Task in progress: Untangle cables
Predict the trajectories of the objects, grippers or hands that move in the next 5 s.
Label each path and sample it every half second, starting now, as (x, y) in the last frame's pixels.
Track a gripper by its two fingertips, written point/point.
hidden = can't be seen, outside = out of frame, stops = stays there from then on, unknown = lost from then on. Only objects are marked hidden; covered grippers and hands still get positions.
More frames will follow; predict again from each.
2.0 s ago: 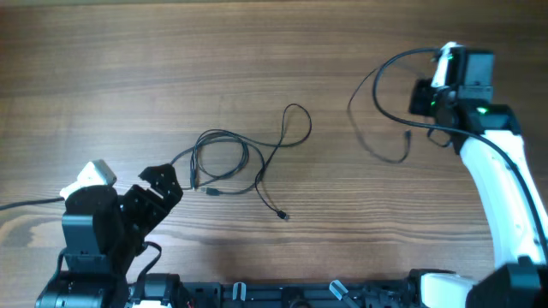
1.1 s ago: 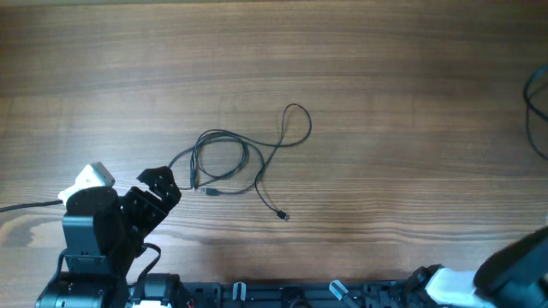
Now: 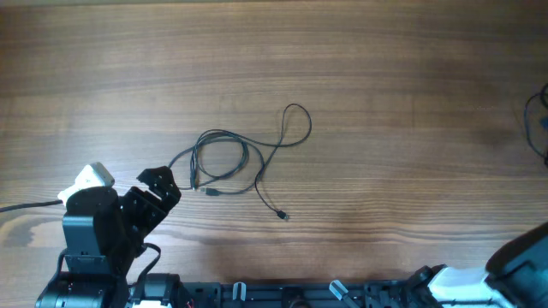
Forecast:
black USB cable: (217, 163) (217, 163) (217, 163) (217, 163) (217, 163) (217, 163) (216, 164) (232, 158) (303, 129) (301, 131) (297, 134)
long black USB cable: (252, 156) (252, 156) (252, 156) (252, 156) (252, 156) (252, 156) (251, 156) (259, 151) (294, 128) stops
robot's right gripper: outside (396, 81)/(416, 108) (276, 127)/(307, 128) (233, 151)/(248, 140) (242, 150)/(248, 145) (243, 151)/(253, 141) (249, 155)/(252, 149) (264, 146)/(264, 145) (362, 76)/(363, 76) (311, 107)/(338, 97) (294, 123)/(311, 118)

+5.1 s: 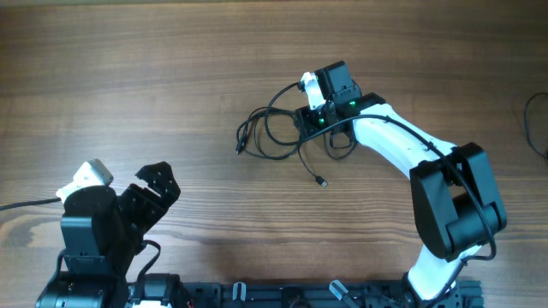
black USB cable: (296, 134) (296, 134) (296, 134) (295, 136) (290, 152) (294, 176) (294, 176) (294, 176) (294, 176) (294, 177) (307, 158)
long black USB cable: (294, 128) (295, 129) (295, 129) (293, 130) (282, 139) (284, 163) (284, 163) (284, 163) (284, 163) (283, 163) (267, 158)
robot's left gripper: (135, 197)/(167, 165) (136, 199)/(168, 167) (136, 199)/(168, 167) (138, 198)/(170, 165) (185, 145)/(221, 134) (222, 148)/(250, 140) (239, 170)/(261, 160) (247, 188)/(269, 183) (250, 195)/(267, 189) (256, 198)/(264, 195) (228, 202)/(228, 202)
robot's right gripper: (296, 123)/(311, 118) (292, 118)/(327, 107) (307, 116)/(333, 109) (305, 112)/(305, 112) (312, 128)/(313, 128) (306, 140)/(306, 139) (307, 139)/(307, 138) (308, 140)/(308, 140) (308, 141)/(308, 140) (308, 141)/(308, 140) (323, 115)/(324, 115)

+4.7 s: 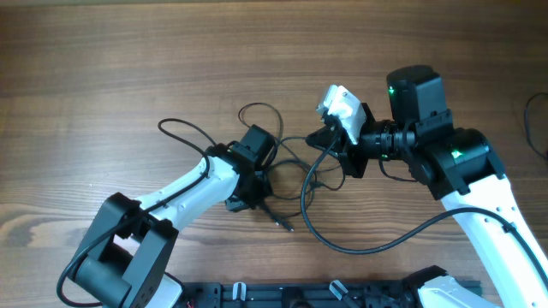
black USB cable: (294, 177) (315, 145) (342, 125) (300, 118) (277, 129) (259, 139) (259, 138) (255, 137) stops
long black USB cable: (283, 163) (257, 154) (218, 147) (224, 141) (221, 143) (218, 144) (218, 145) (215, 146) stops
robot's left gripper: (257, 201)/(257, 201) (194, 173)/(194, 173) (154, 175)/(154, 175) (188, 164)/(188, 164) (185, 169)/(185, 169) (180, 171)/(180, 171) (180, 173)/(180, 173) (163, 175)/(163, 175) stops
robot's right gripper: (308, 141)/(308, 140) (382, 87)/(383, 87) (445, 98)/(446, 98) (355, 82)/(355, 82) (274, 96)/(274, 96) (246, 119)/(278, 110) (251, 105)/(289, 95) (227, 152)/(261, 132) (230, 157)/(254, 143) (230, 156)/(245, 146) (232, 152)/(238, 148)

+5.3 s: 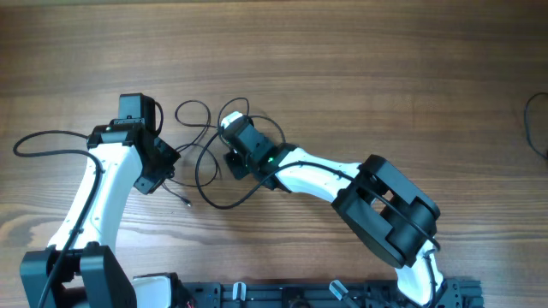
black USB cable: (250, 137) (305, 73) (432, 73) hidden (487, 53) stops
long black USB cable: (214, 147) (211, 148) (215, 146) (236, 143) (249, 141) (285, 143) (334, 156) (334, 166) stops
robot's left gripper: (162, 175)/(163, 175) (163, 175)/(163, 175) (187, 171)/(187, 171) (223, 156)/(223, 156) (246, 153)/(247, 153) (290, 136)/(290, 136) (272, 150)/(306, 143) (217, 157)/(247, 133) (214, 164)/(245, 140) stops
robot's right gripper: (234, 152)/(234, 151) (302, 61)/(302, 61) (454, 11)/(455, 11) (494, 33)/(495, 33) (458, 60)/(497, 68) (429, 49)/(455, 69) (399, 77)/(422, 99) (331, 127)/(368, 135) (320, 157)/(357, 163) (340, 159)/(340, 159) (327, 168)/(339, 167)

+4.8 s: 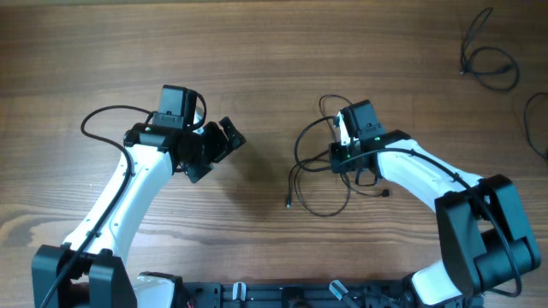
long black USB cable: (334, 166) (330, 172) (330, 171) (330, 170) (327, 168) (313, 159) (313, 158) (317, 155) (327, 142) (372, 86) (420, 56)
robot's right gripper: (338, 159)/(338, 159) (308, 168)/(339, 167) (294, 177)/(331, 171) (291, 179)/(328, 173) (308, 171)/(308, 171) (306, 164)/(328, 155) (299, 164)/(334, 149) (313, 192)/(338, 181) (325, 175)/(325, 175) (377, 92)/(377, 92) (431, 60)/(431, 59)

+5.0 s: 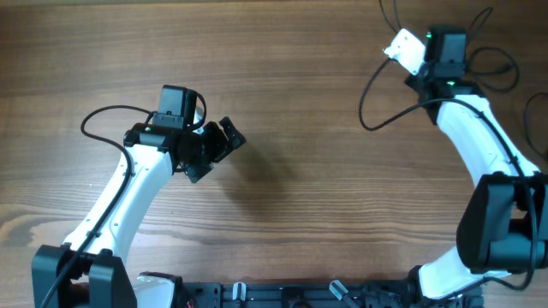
long black USB cable: (420, 56) (408, 75) stops
robot's right gripper: (431, 60)/(431, 59) (403, 99)/(423, 76) (388, 65)/(433, 48) (400, 135)/(448, 138) (400, 192)/(448, 193) (402, 206)/(450, 214) (406, 216)/(454, 217) (406, 235)/(454, 231) (407, 227)/(457, 219) (404, 230)/(453, 219) (407, 278)/(460, 256)

